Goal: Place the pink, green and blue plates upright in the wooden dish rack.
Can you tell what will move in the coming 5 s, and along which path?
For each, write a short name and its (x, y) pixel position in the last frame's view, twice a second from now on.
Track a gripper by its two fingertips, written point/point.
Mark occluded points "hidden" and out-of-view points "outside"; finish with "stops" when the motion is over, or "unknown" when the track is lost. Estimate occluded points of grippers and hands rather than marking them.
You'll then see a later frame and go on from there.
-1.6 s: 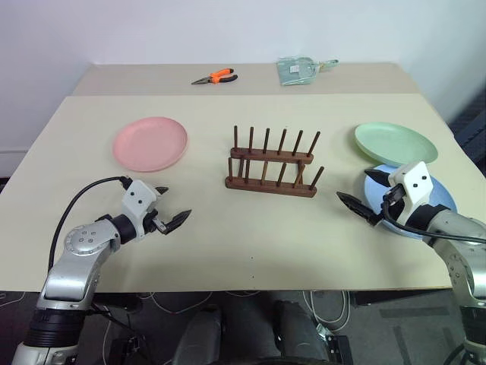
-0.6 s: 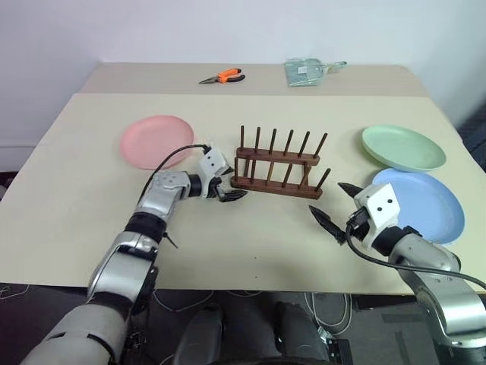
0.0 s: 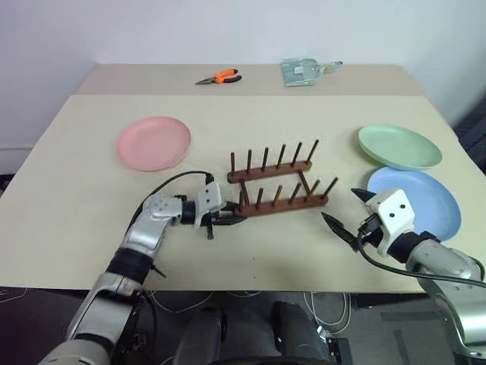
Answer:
wooden dish rack: (279, 182) (281, 186) (282, 189) (280, 161) (279, 155) stops
pink plate: (153, 144) (157, 143) (161, 143) (150, 142) (137, 135) (124, 130) (123, 129) (143, 96) (209, 71) (283, 62) (318, 53)
left gripper: (241, 205)/(248, 217) (244, 214)/(250, 222) (248, 223)/(252, 227) (213, 178)/(225, 183) (152, 154)/(183, 165) (114, 146)/(135, 143) (114, 141)/(124, 138) (134, 129)/(140, 130) (183, 112)/(188, 113) (225, 102)/(232, 103) (182, 83)/(203, 84)
right gripper: (320, 211)/(351, 189) (318, 216)/(337, 203) (315, 220)/(323, 217) (308, 198)/(319, 189) (289, 206)/(311, 182) (280, 209)/(300, 183) (279, 211)/(301, 186) (281, 212)/(304, 186) (281, 162)/(292, 164) (284, 96)/(283, 130) (305, 95)/(313, 105)

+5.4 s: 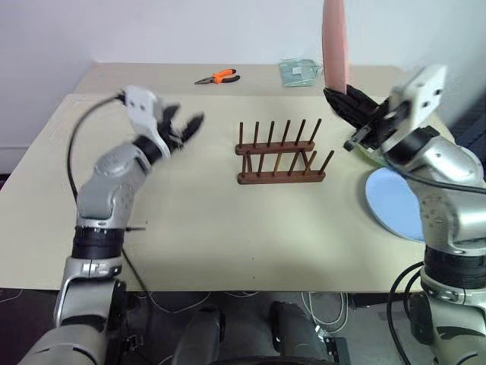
pink plate: (335, 40) (332, 76) (327, 114) (329, 129) (320, 126) (321, 127) (323, 128) (323, 128) (324, 128) (327, 128) (330, 129)
green plate: (394, 147) (394, 147) (394, 147) (401, 148) (393, 143) (387, 97) (379, 38) (324, 51) (299, 105) (290, 129) (293, 130)
left gripper: (179, 105)/(204, 115) (231, 160)/(245, 183) (251, 185)/(260, 213) (251, 200)/(260, 227) (254, 193)/(264, 221) (238, 185)/(249, 210) (219, 175)/(232, 198) (210, 172)/(223, 193) (212, 176)/(225, 198) (219, 177)/(231, 200) (249, 186)/(260, 212)
right gripper: (323, 89)/(343, 84) (329, 97)/(348, 94) (330, 113)/(348, 113) (367, 88)/(394, 83) (395, 164)/(414, 148) (392, 111)/(408, 100) (386, 45)/(404, 41) (329, 56)/(348, 55) (297, 103)/(316, 99) (315, 118)/(345, 99) (364, 153)/(397, 131)

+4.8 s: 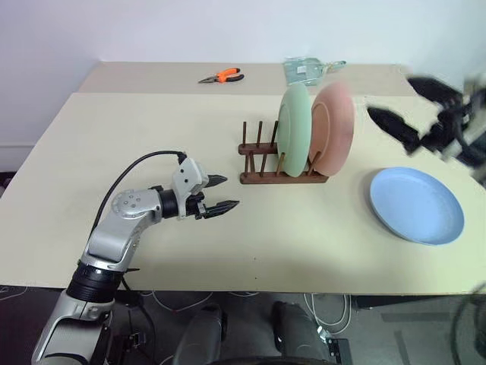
pink plate: (331, 129) (328, 129) (327, 128) (325, 128) (323, 128) (323, 128) (323, 128) (325, 128) (331, 130) (338, 134) (345, 137)
blue plate: (417, 205) (415, 204) (402, 79) (337, 30) (252, 90) (250, 128) (249, 130) (251, 130) stops
left gripper: (227, 179)/(239, 202) (283, 198)/(291, 228) (238, 185)/(250, 210) (208, 177)/(221, 198) (202, 176)/(216, 197) (206, 170)/(221, 192) (221, 175)/(235, 198) (242, 192)/(253, 218) (229, 191)/(241, 215) (208, 184)/(222, 206) (186, 177)/(202, 197)
right gripper: (367, 107)/(406, 78) (359, 221)/(382, 210) (384, 83)/(404, 79) (339, 18)/(357, 19) (250, 65)/(264, 66) (243, 87)/(260, 86) (291, 138)/(315, 114) (315, 164)/(325, 156) (334, 176)/(343, 169) (353, 188)/(366, 176) (372, 199)/(390, 182)

